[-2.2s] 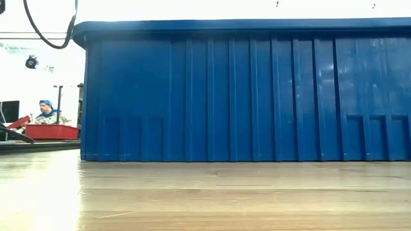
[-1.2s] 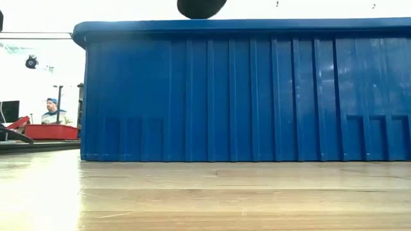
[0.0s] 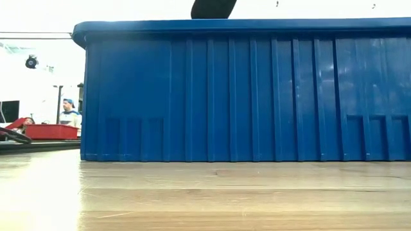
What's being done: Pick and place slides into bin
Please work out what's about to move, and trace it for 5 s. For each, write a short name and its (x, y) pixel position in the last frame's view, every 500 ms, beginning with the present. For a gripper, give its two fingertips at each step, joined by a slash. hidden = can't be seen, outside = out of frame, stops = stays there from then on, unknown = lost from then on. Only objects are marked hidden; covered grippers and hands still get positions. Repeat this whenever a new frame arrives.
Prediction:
left gripper: (202, 42)/(209, 42) (206, 56)/(213, 56) (212, 77)/(220, 77) (206, 101)/(217, 101) (202, 114)/(214, 114) (200, 117)/(213, 117) (200, 117)/(212, 117) (199, 117)/(212, 117) (201, 116)/(214, 116) (204, 112)/(219, 110) (198, 111)/(214, 108)

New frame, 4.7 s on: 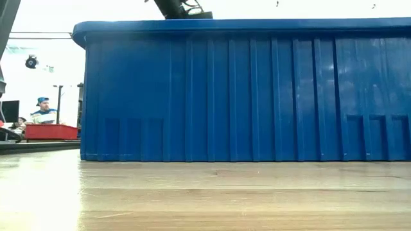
blue plastic bin: (253, 90) (253, 90) (253, 90) (252, 90) (251, 90) (250, 90) (248, 90) (246, 90) stops
left gripper: (205, 109)/(222, 106) (195, 114)/(211, 111) (191, 123)/(206, 120) (180, 128)/(194, 125) (173, 132)/(185, 129) (173, 132)/(182, 130) (172, 132)/(180, 130) (170, 132)/(177, 130) (175, 127)/(181, 125) (180, 112)/(187, 111) (179, 66)/(185, 64)

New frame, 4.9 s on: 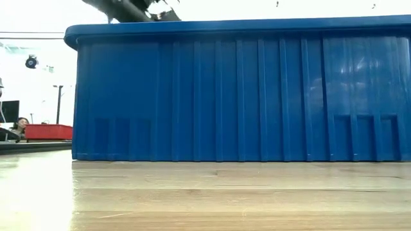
left gripper: (183, 74)/(189, 72) (161, 35)/(166, 34) outside outside outside outside outside outside outside outside outside

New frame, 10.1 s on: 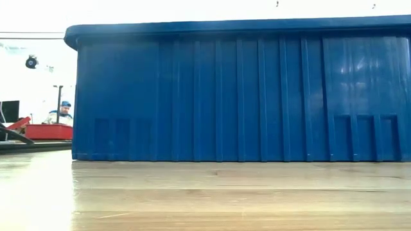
left gripper: outside (199, 10)/(204, 9) (204, 66)/(213, 63) (212, 102)/(225, 99) (228, 115)/(241, 112) (240, 126)/(252, 123) (238, 130)/(246, 128) (236, 116)/(242, 114) (212, 84)/(218, 82) outside outside

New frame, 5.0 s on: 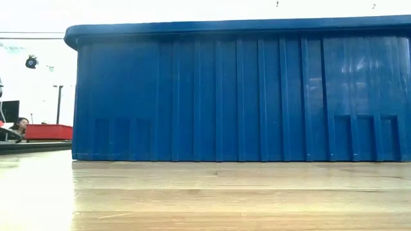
left gripper: outside outside (128, 29)/(132, 26) (132, 52)/(135, 45) (136, 54)/(139, 45) (140, 53)/(141, 43) (141, 51)/(141, 41) (141, 49)/(141, 39) (141, 45)/(140, 35) (141, 48)/(138, 39) (138, 55)/(135, 45)
right gripper: outside outside outside outside outside outside outside outside (326, 21)/(328, 15) (322, 31)/(324, 24) (322, 39)/(324, 32)

